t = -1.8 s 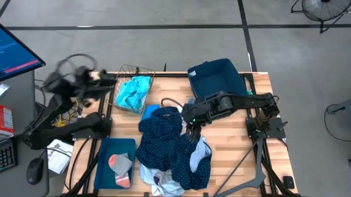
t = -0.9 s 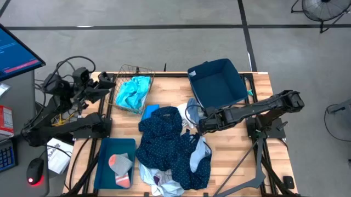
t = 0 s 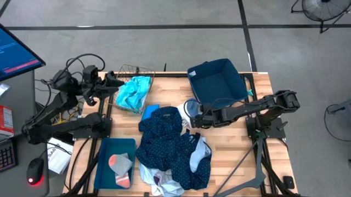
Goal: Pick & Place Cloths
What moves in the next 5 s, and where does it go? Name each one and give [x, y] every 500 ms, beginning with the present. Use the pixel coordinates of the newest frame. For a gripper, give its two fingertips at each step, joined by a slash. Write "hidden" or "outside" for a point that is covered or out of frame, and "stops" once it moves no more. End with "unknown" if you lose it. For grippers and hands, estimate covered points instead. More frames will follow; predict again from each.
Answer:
blue-gray sock: [197, 112] [196, 111] [196, 111] [192, 111] [186, 109] [185, 109] [186, 109] [186, 107] [186, 108] [187, 109] [171, 115]
robot's left gripper: [125, 83]/[120, 88] [125, 83]/[120, 88] [125, 83]/[120, 88] [127, 85]/[122, 91] [154, 98]/[150, 105] [169, 100]/[165, 110] [175, 95]/[172, 107] [182, 96]/[181, 109] [190, 101]/[188, 114] [192, 102]/[191, 108] [180, 106]/[180, 106]
robot's right gripper: [196, 117]/[201, 115] [195, 119]/[196, 119] [194, 116]/[194, 116] [192, 105]/[192, 105] [188, 100]/[188, 100] stops

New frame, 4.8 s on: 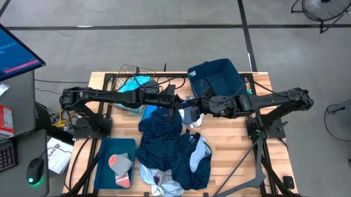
blue-gray sock: [188, 111] [146, 121] [131, 137] [116, 153] [113, 158] [113, 160] stops
navy dotted shirt: [174, 148] [174, 148] [174, 148] [174, 148] [174, 148] [174, 148] [174, 148] [174, 148] [174, 148] [173, 148] [175, 136]
robot's left gripper: [190, 105]/[190, 105] [148, 117]/[148, 117] [123, 141]/[123, 141] [117, 155]/[117, 155] [121, 149]/[121, 150] [123, 155]/[124, 163] [117, 159]/[120, 167] [124, 156]/[125, 161] [127, 155]/[127, 160] [128, 154]/[126, 161] [131, 151]/[128, 159]
robot's right gripper: [187, 101]/[187, 101] [187, 100]/[188, 98] [187, 101]/[188, 100] [187, 102]/[188, 100] [188, 102]/[189, 100] [184, 114]/[189, 106] [194, 134]/[200, 125] [184, 143]/[188, 133] [173, 157]/[178, 148] [168, 156]/[172, 152] [169, 127]/[169, 127]

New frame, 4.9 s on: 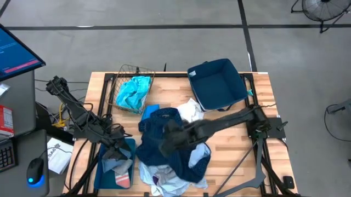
navy dotted shirt: [172, 144] [187, 101] [219, 71] [220, 74] [220, 78] [217, 85] [215, 87] [213, 87] [213, 88] [211, 90] [211, 90]
robot's left gripper: [130, 151]/[127, 159] [133, 147]/[131, 154] [135, 141]/[134, 149] [137, 135]/[137, 143] [137, 135]/[137, 142] [137, 135]/[137, 142] [137, 134]/[137, 141] [137, 131]/[138, 139] stops
robot's right gripper: [166, 137]/[166, 137] [195, 74]/[196, 74] [239, 36]/[239, 36] [252, 28]/[252, 28] [234, 45]/[234, 45] [214, 80]/[214, 80] [219, 88]/[219, 88] [221, 94]/[226, 91] [211, 86]/[220, 80] [201, 108]/[208, 100] [203, 109]/[208, 104]

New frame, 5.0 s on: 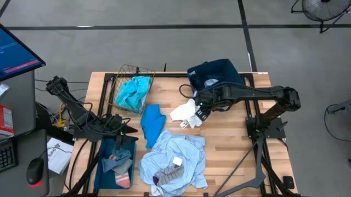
robot's right gripper: [203, 109]/[208, 104] [207, 103]/[207, 103] [205, 102]/[209, 99] [203, 107]/[209, 102] [207, 102]/[207, 102] [226, 84]/[226, 84] [214, 97]/[215, 97] [214, 91]/[218, 89] [212, 97]/[218, 94] [186, 155]/[187, 146] [170, 170]/[171, 161]

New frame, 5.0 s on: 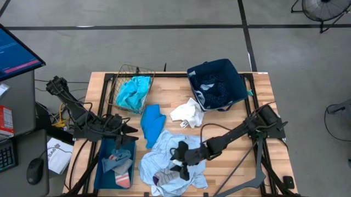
gray striped sock with purple toe: [168, 175] [168, 175] [164, 165] [157, 146] [155, 137] [156, 136] [153, 139] [136, 155] [128, 160] [120, 165] [118, 166]
robot's left gripper: [138, 131]/[138, 138] [138, 132]/[138, 139] [138, 132]/[138, 139] [138, 135]/[133, 147] [149, 129]/[147, 142] [156, 127]/[155, 137] [155, 135]/[155, 135] [126, 160]/[126, 160] [114, 167]/[114, 167] [116, 163]/[116, 164] [113, 162]/[111, 169]
robot's right gripper: [170, 170]/[171, 161] [175, 173]/[176, 164] [173, 165]/[173, 165] [163, 141]/[163, 141] [160, 134]/[161, 134] [160, 135]/[160, 135] [160, 135]/[160, 134] [166, 132]/[167, 127] [166, 137]/[167, 132] [166, 143]/[167, 138] [172, 147]/[174, 139]

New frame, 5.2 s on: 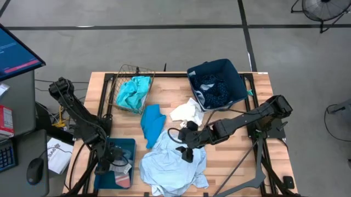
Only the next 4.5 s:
light blue shirt: [173, 164] [173, 164] [173, 164] [173, 155] [174, 134] [174, 114] [204, 76] [228, 62] [223, 72] [210, 89]
robot's left gripper: [110, 162]/[107, 172] [107, 164]/[104, 174] [124, 156]/[121, 164] [135, 147]/[130, 155] [138, 139]/[135, 147] [139, 131]/[138, 139] [139, 129]/[138, 137] [139, 126]/[139, 133] stops
robot's right gripper: [176, 148]/[178, 139] [184, 147]/[186, 138] [184, 144]/[187, 136] [182, 148]/[184, 142] [172, 140]/[172, 140] [184, 90]/[184, 90] [239, 29]/[239, 29] [268, 7]/[268, 7] [225, 41]/[225, 41] [224, 74]/[224, 73]

